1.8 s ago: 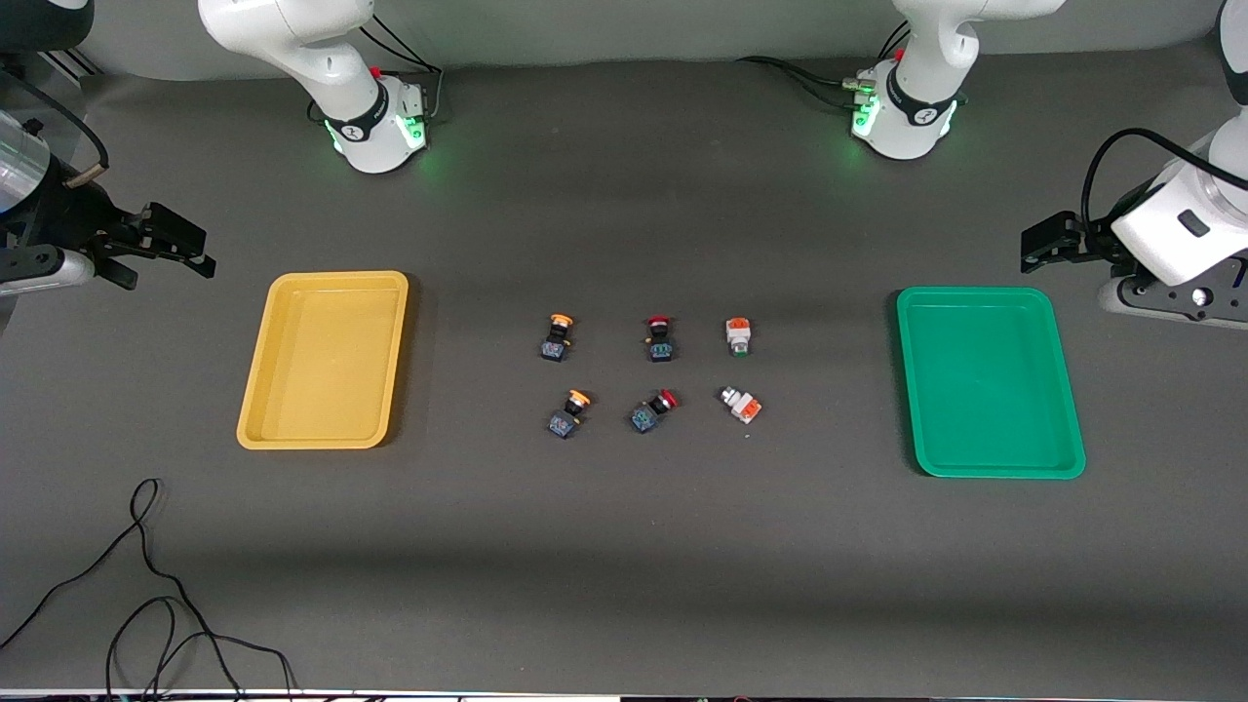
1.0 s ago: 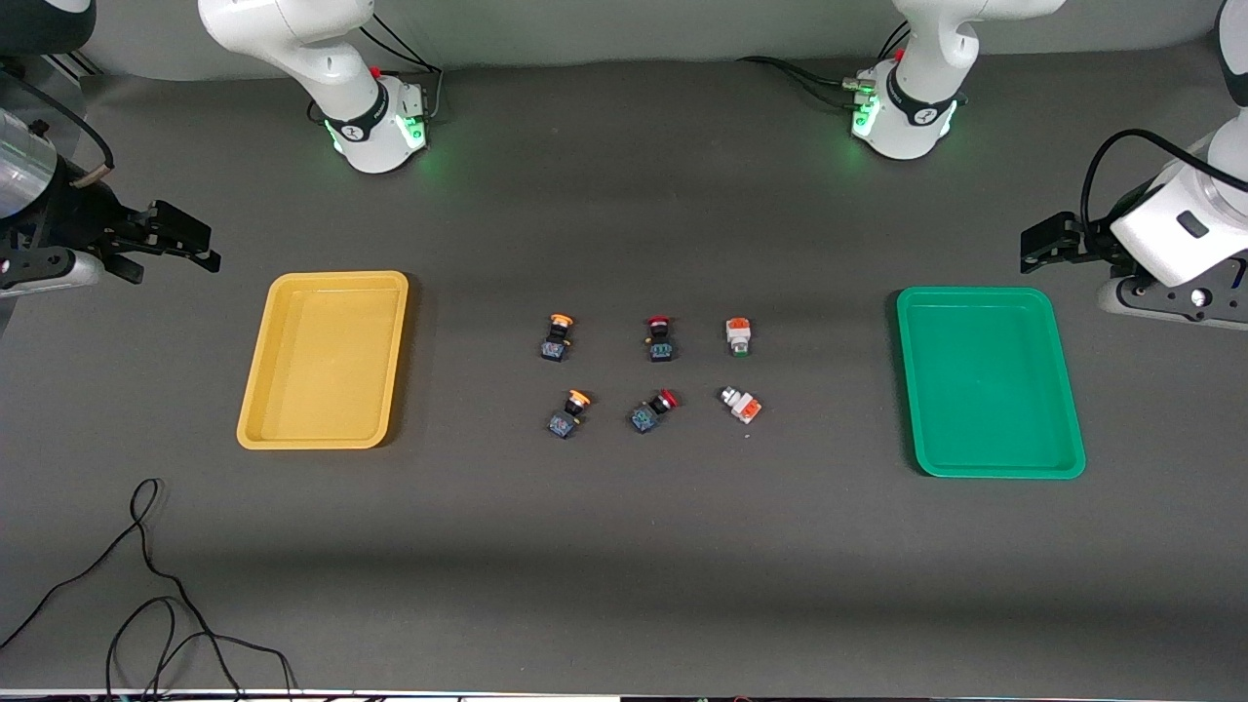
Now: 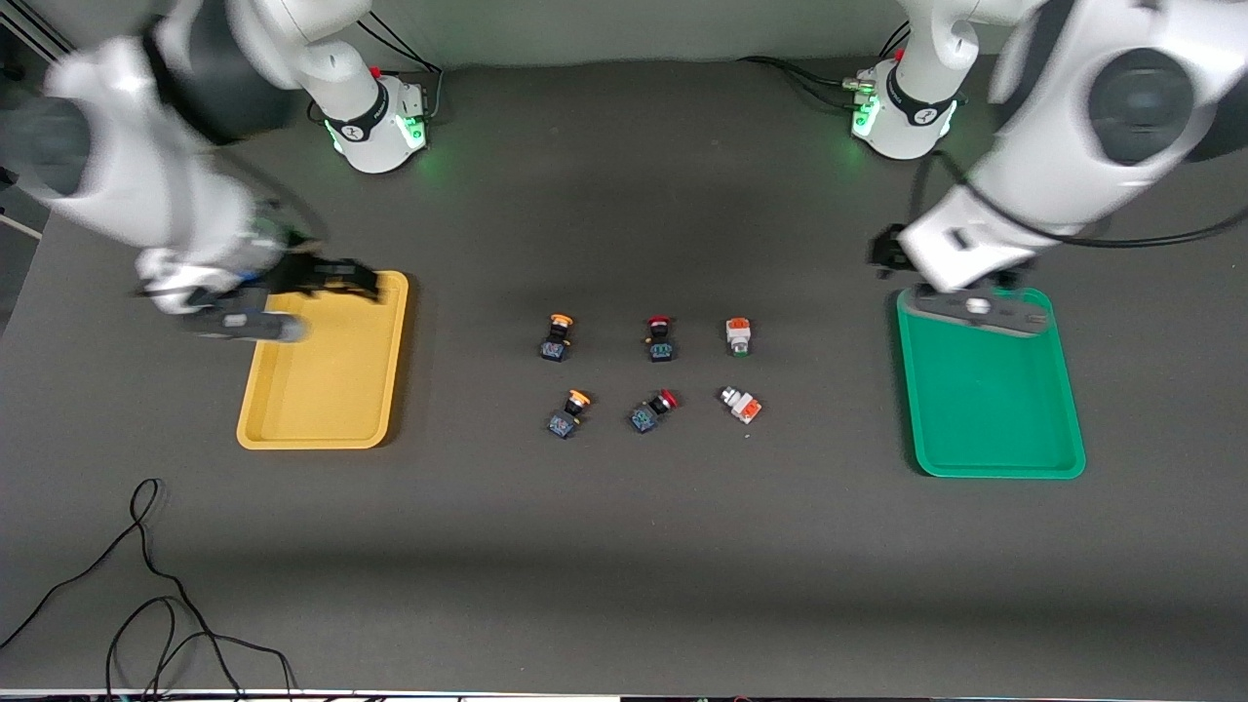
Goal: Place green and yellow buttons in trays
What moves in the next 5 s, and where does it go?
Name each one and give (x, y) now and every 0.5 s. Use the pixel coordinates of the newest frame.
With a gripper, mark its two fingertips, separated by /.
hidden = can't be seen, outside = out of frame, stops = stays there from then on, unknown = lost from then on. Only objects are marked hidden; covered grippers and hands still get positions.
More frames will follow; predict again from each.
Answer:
yellow-capped black button: (558, 337) (558, 337) (558, 337) (560, 338) (563, 340) (490, 346) (349, 349) (276, 353) (290, 356) (296, 357) hidden
white and orange button: (737, 335) (737, 335) (737, 335) (737, 335) hidden hidden hidden hidden (992, 361) (1007, 396) (961, 406)
robot's left gripper: (882, 273)/(957, 287) (742, 276)/(810, 275) (723, 290)/(785, 288) (712, 324)/(765, 322) (715, 332)/(764, 330) (722, 332)/(753, 331) (728, 332)/(751, 329) (808, 311)/(836, 306) (1015, 349)/(1043, 347) (983, 398)/(1007, 397) (947, 405)/(988, 403)
robot's right gripper: (324, 292)/(385, 297) (455, 306)/(510, 316) (508, 328)/(557, 342) (528, 346)/(572, 361) (549, 347)/(572, 356) (477, 352)/(500, 361) (292, 353)/(317, 358) (267, 356)/(287, 358) (279, 365)/(311, 367) (353, 385)/(398, 393) (488, 372)/(537, 389)

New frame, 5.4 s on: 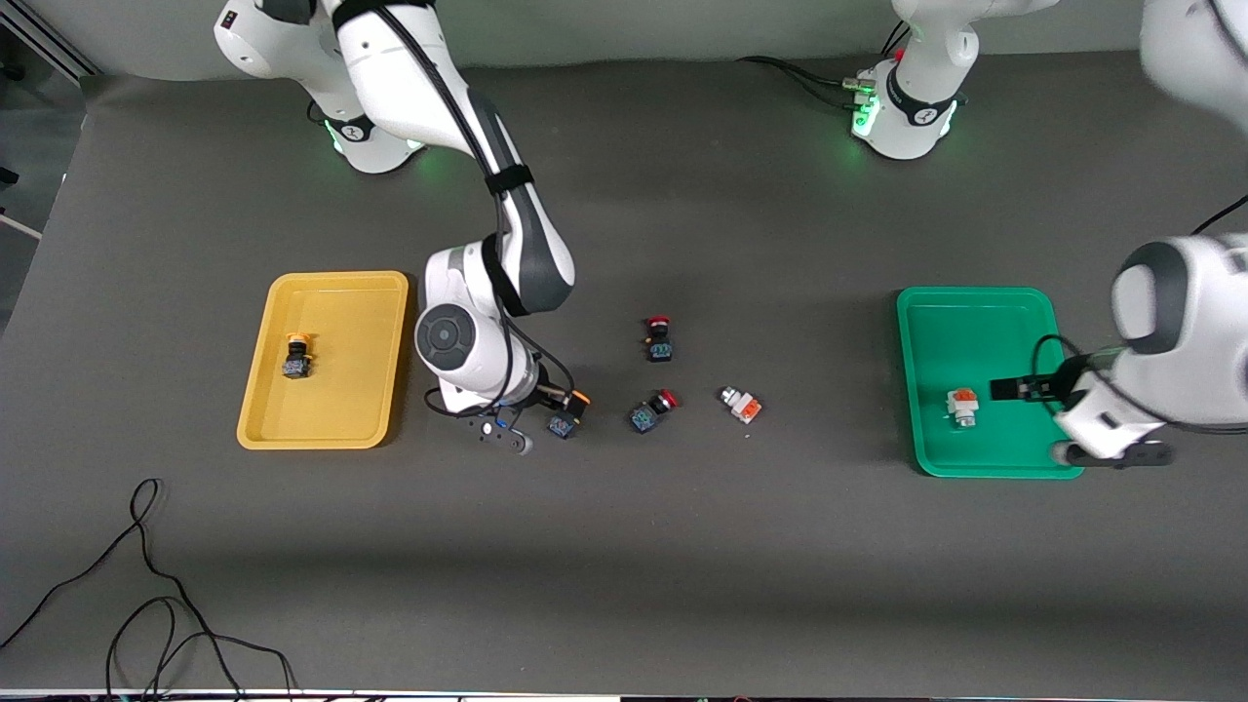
yellow-capped black button: (569, 413) (569, 413) (551, 414) (456, 414) (335, 393) (333, 384) stops
white and orange button: (741, 404) (741, 404) (741, 404) (741, 404) (741, 404) (741, 404) (740, 404) (741, 404) (820, 382) (963, 364) (1026, 373)
robot's left gripper: (993, 392)/(1053, 390) (930, 390)/(995, 384) (791, 388)/(853, 378) (751, 405)/(798, 368) (735, 418)/(767, 373) (738, 430)/(768, 390) (742, 424)/(760, 399) (742, 427)/(756, 410) (796, 404)/(819, 390) (985, 381)/(1013, 376) (1017, 400)/(1042, 399)
robot's right gripper: (526, 389)/(572, 408) (542, 408)/(584, 429) (547, 427)/(567, 438) (441, 427)/(465, 436) (324, 404)/(347, 407) (318, 393)/(345, 396) (309, 410)/(357, 411) (292, 415)/(345, 410) (266, 406)/(328, 399) (225, 366)/(295, 354) (183, 324)/(249, 320)

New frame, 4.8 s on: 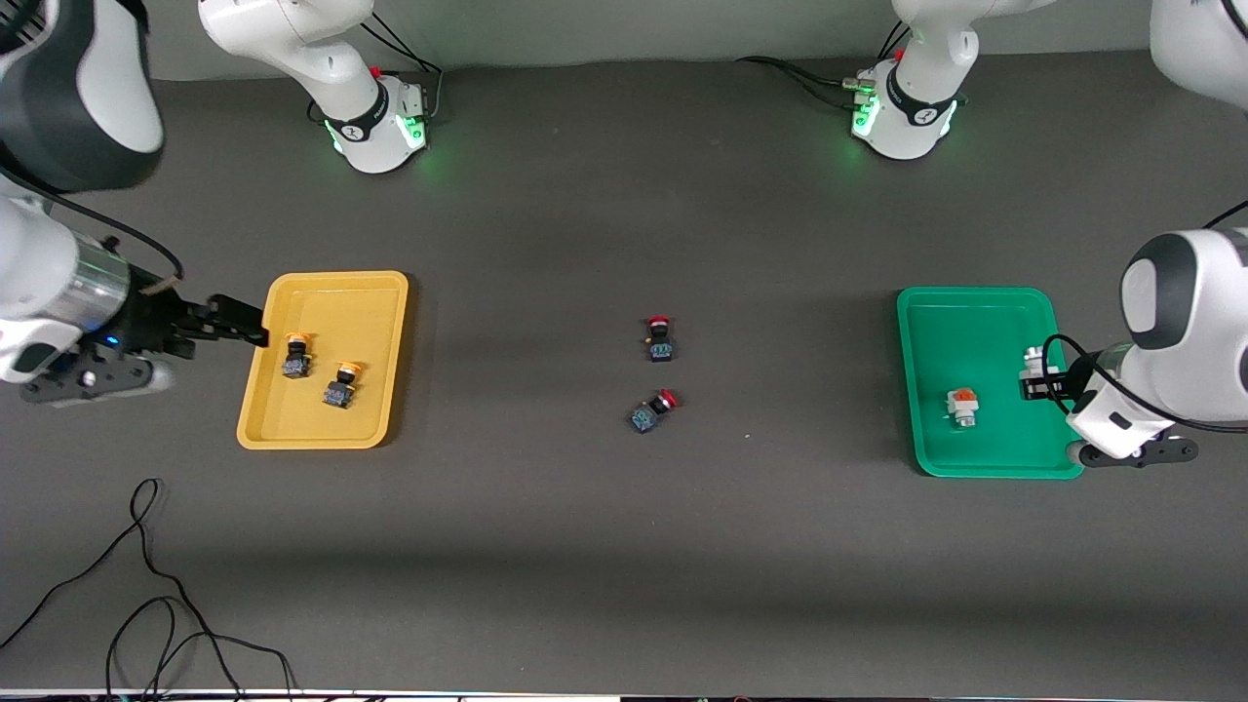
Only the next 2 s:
white and orange button: (1035, 367) (1015, 379) stops
robot's left gripper: (1026, 390)/(1054, 387) (1002, 398)/(1025, 396) (1029, 396)/(1088, 394) (1082, 345)/(1154, 343) (1052, 280)/(1134, 288)
robot's right gripper: (195, 350)/(264, 340) (178, 287)/(242, 286) (127, 289)/(195, 291) (140, 311)/(212, 308) (131, 310)/(204, 306)

